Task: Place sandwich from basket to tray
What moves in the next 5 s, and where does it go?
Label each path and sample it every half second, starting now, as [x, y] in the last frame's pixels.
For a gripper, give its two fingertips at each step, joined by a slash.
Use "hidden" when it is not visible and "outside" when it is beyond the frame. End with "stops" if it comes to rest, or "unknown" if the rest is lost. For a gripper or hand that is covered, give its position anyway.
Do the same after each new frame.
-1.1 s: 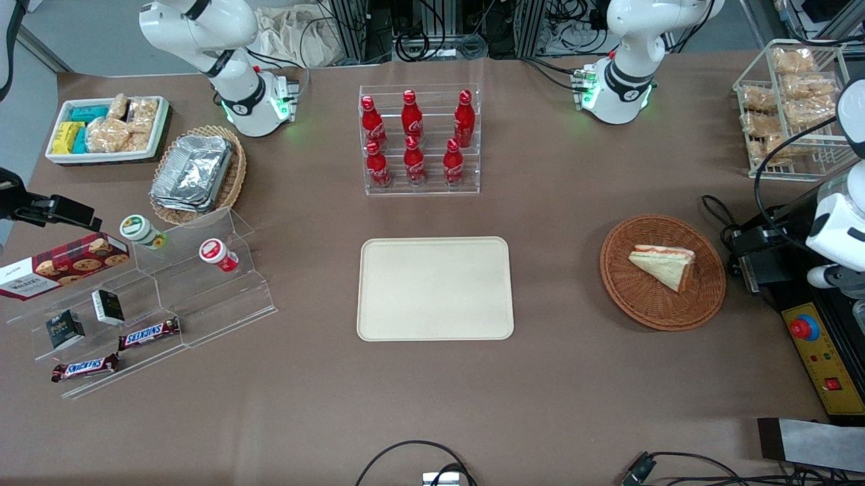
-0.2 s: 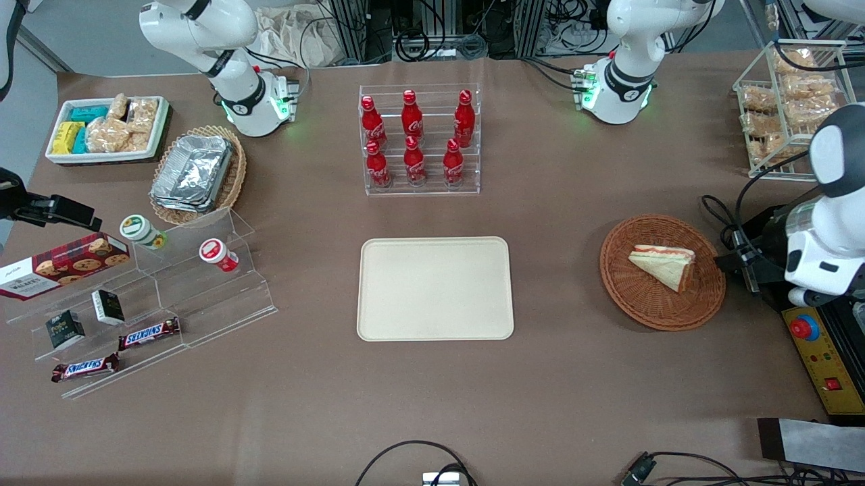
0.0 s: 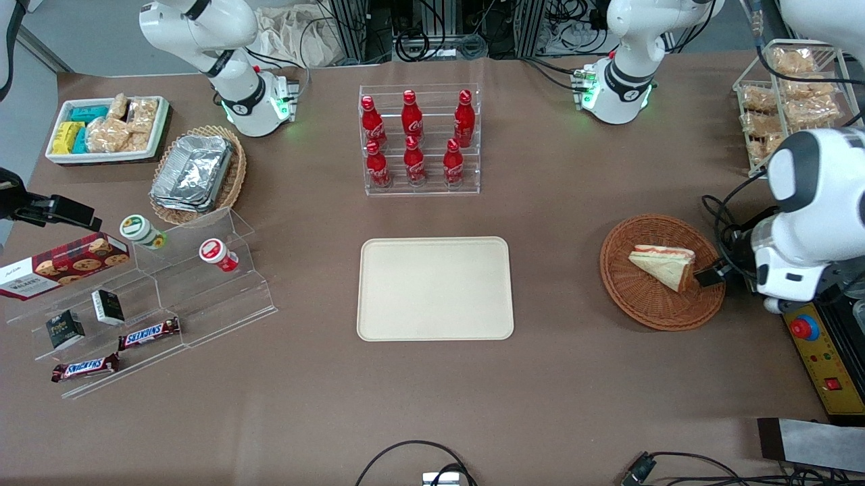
wrapped triangular sandwich: [665, 265] [665, 265] [665, 265] [665, 265] [663, 262] [635, 265] [598, 271] hidden hidden hidden [481, 290]
gripper: [700, 275]/[735, 252] [678, 275]/[706, 252] [675, 274]/[700, 250] [667, 271]/[690, 247] [668, 266]/[676, 255] [673, 260]/[682, 253] [606, 268]/[615, 265] [505, 285]/[514, 284] [480, 287]/[488, 287] [481, 287]/[503, 285] [524, 282]/[566, 274]

